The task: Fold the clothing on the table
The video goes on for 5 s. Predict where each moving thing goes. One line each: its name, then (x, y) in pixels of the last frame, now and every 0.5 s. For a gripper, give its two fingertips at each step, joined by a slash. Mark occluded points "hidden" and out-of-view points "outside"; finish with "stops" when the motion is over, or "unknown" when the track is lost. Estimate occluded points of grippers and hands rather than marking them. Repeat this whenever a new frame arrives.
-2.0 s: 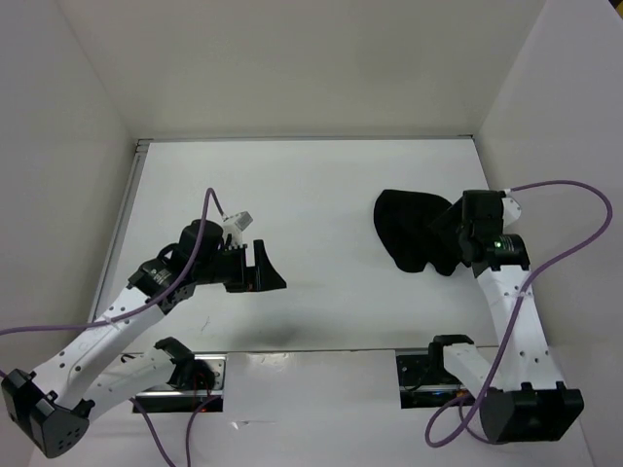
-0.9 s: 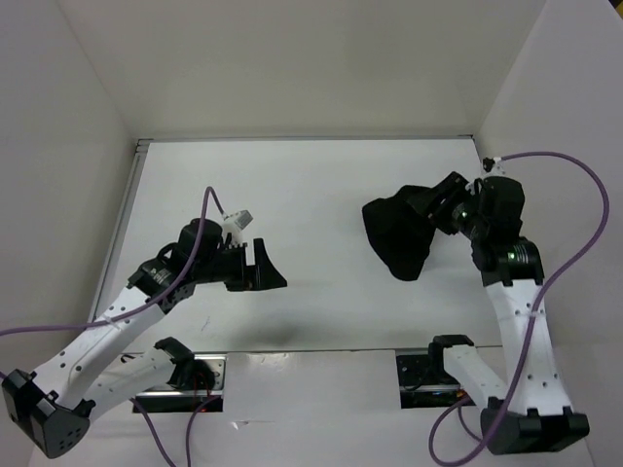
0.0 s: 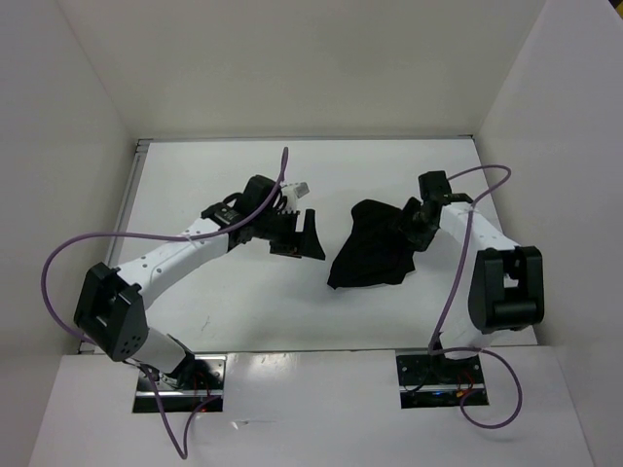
black garment: (374, 247) (374, 246) (342, 191) (360, 259) (378, 298) (381, 303) (349, 285) (311, 258) (310, 257) (310, 256) (308, 247)
robot's left gripper: (303, 255)/(324, 257) (299, 267)/(320, 268) (289, 260)/(311, 260) (284, 261)/(305, 259) (287, 263)/(307, 261) (296, 267)/(310, 266) (301, 275)/(315, 276) (302, 270)/(310, 270) (294, 273)/(294, 273) (295, 273)/(295, 273) (278, 247)/(301, 242)
robot's right gripper: (391, 236)/(406, 247) (385, 236)/(385, 236) (349, 144)/(349, 144) (381, 246)/(382, 247) (398, 245)/(405, 255) (379, 279)/(392, 287) (326, 259)/(326, 259) (324, 207)/(334, 213) (326, 262)/(340, 268) (332, 294)/(335, 295) (328, 252)/(328, 252)

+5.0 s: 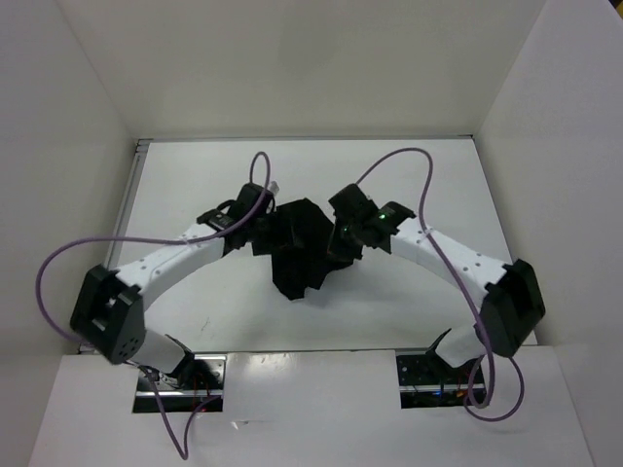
black garment: (306, 247) (335, 248) (363, 217) (330, 237) (320, 242) (320, 241) (322, 241) (321, 242) (326, 241) (343, 241) (339, 243)
robot's left gripper: (279, 251)/(302, 246) (260, 250)/(284, 242) (261, 253)/(285, 246) (244, 249)/(268, 240) (255, 244)/(279, 237) (247, 249)/(268, 244) (263, 251)/(263, 251) (265, 257)/(265, 257) (274, 258)/(274, 258) stops
robot's right gripper: (328, 257)/(328, 257) (346, 205)/(346, 205) (337, 179)/(337, 179) (284, 246)/(294, 247) (338, 264)/(348, 269) (346, 262)/(355, 267) (376, 258)/(387, 266) (368, 243)/(368, 243) (360, 179)/(360, 179) (369, 202)/(369, 202) (349, 216)/(349, 216)

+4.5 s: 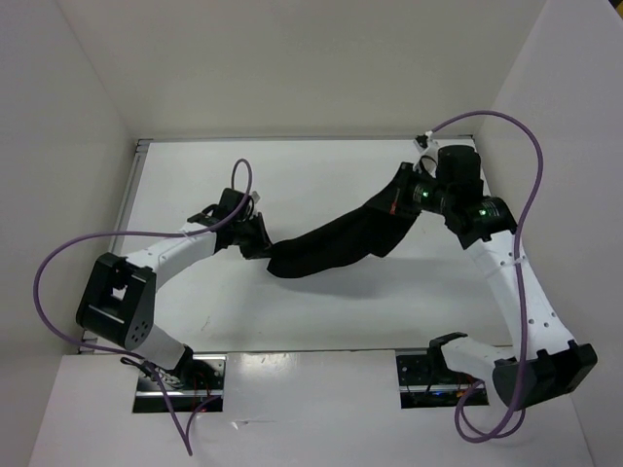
black garment: (343, 241) (339, 243) (336, 244) (330, 228) (317, 237) (315, 261) (315, 261) (313, 260) (313, 259) (315, 254) (321, 247)
robot's left gripper: (278, 254)/(278, 254) (277, 255)/(277, 255) (277, 256)/(277, 256) (274, 254)/(274, 254) (253, 225)/(253, 225) (252, 256)/(252, 256) (253, 252)/(253, 252) (255, 252)/(255, 252) (255, 251)/(255, 251) (256, 245)/(256, 245) (257, 222)/(257, 222)
robot's right gripper: (368, 202)/(368, 202) (344, 219)/(344, 219) (350, 223)/(350, 223) (365, 186)/(365, 186) (372, 201)/(372, 201) (381, 226)/(381, 226) (348, 246)/(360, 250) (333, 279)/(340, 282) (332, 284)/(336, 286) (333, 259)/(333, 259) (365, 229)/(365, 229)

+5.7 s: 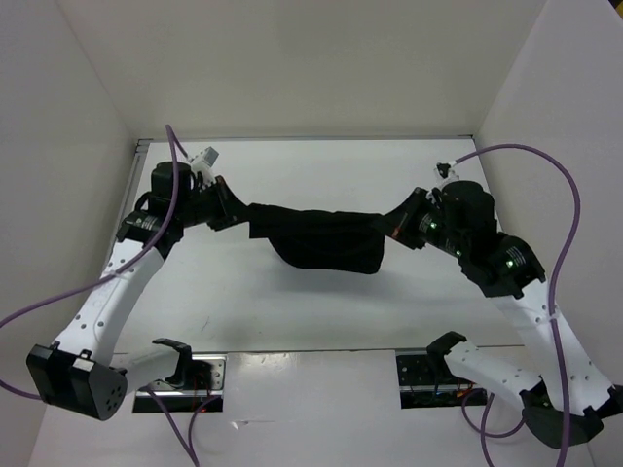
black garment: (320, 236) (322, 284) (332, 302) (365, 286) (365, 286) (354, 287) (339, 287) (328, 284) stops
robot's left gripper: (256, 214)/(256, 214) (247, 262)/(247, 262) (254, 208)/(271, 189) (263, 245)/(282, 235) (294, 280)/(311, 278) (316, 286)/(316, 286) (279, 279)/(279, 279) (271, 273)/(272, 273) (271, 273)/(272, 273) (270, 272)/(271, 271) (250, 253)/(258, 249)
robot's right gripper: (374, 221)/(374, 221) (395, 266)/(395, 266) (376, 200)/(384, 209) (394, 208)/(408, 219) (403, 228)/(417, 239) (409, 236)/(423, 246) (388, 228)/(400, 233) (366, 232)/(375, 233) (369, 234)/(375, 234) (364, 232)/(364, 232) (326, 231)/(326, 231)

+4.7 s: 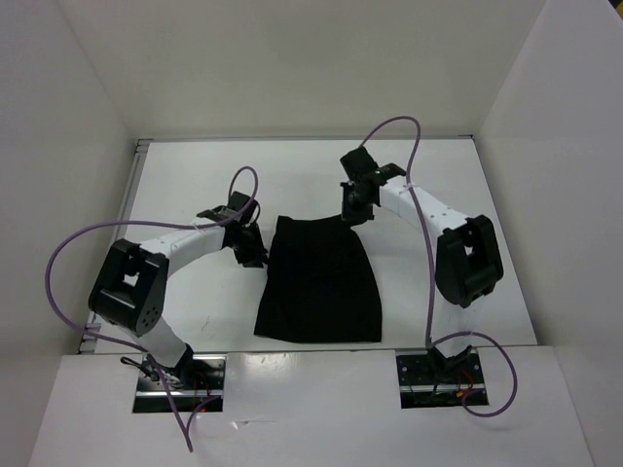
black garment: (317, 284) (333, 279) (335, 278) (326, 269) (326, 269) (330, 268) (330, 268) (320, 249) (312, 237) (312, 253) (313, 270)
robot's left gripper: (264, 265)/(268, 263) (249, 251)/(256, 247) (262, 245)/(273, 240) (233, 222)/(243, 215) (236, 227)/(246, 220) (278, 243)/(286, 238) (287, 232)/(294, 226) (306, 232)/(306, 232) (283, 150)/(283, 150) (269, 172)/(269, 172) (267, 265)/(267, 265)
robot's right gripper: (346, 225)/(346, 225) (374, 224)/(374, 224) (394, 239)/(394, 239) (324, 201)/(324, 201) (383, 236)/(383, 236) (384, 230)/(384, 230) (384, 230)/(384, 230) (383, 231)/(383, 231) (380, 175)/(380, 175) (377, 173)/(377, 173) (361, 284)/(361, 284)

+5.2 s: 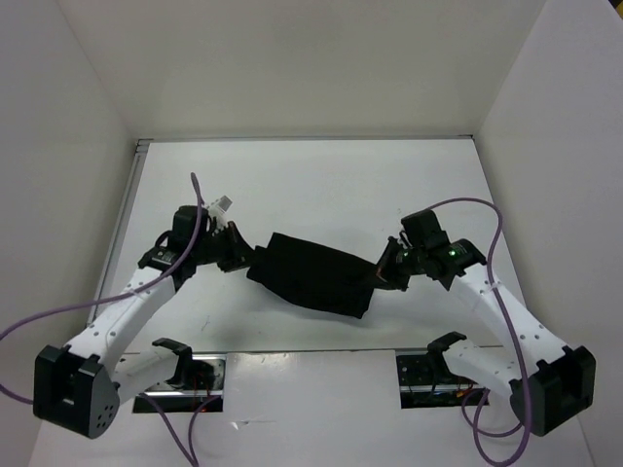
robot's left gripper: (263, 259)/(263, 259) (268, 240)/(268, 240) (276, 243)/(276, 243) (282, 239)/(282, 239) (260, 224)/(283, 214) (269, 224)/(286, 217) (281, 242)/(291, 238) (291, 237)/(291, 237) (277, 236)/(291, 231) (262, 211)/(278, 205) (289, 231)/(298, 228)
robot's right gripper: (363, 283)/(363, 283) (371, 272)/(371, 272) (375, 274)/(375, 274) (376, 279)/(376, 279) (375, 260)/(387, 268) (377, 273)/(389, 282) (375, 274)/(387, 284) (375, 274)/(388, 284) (374, 275)/(387, 284) (363, 283)/(375, 292) (349, 293)/(360, 300)

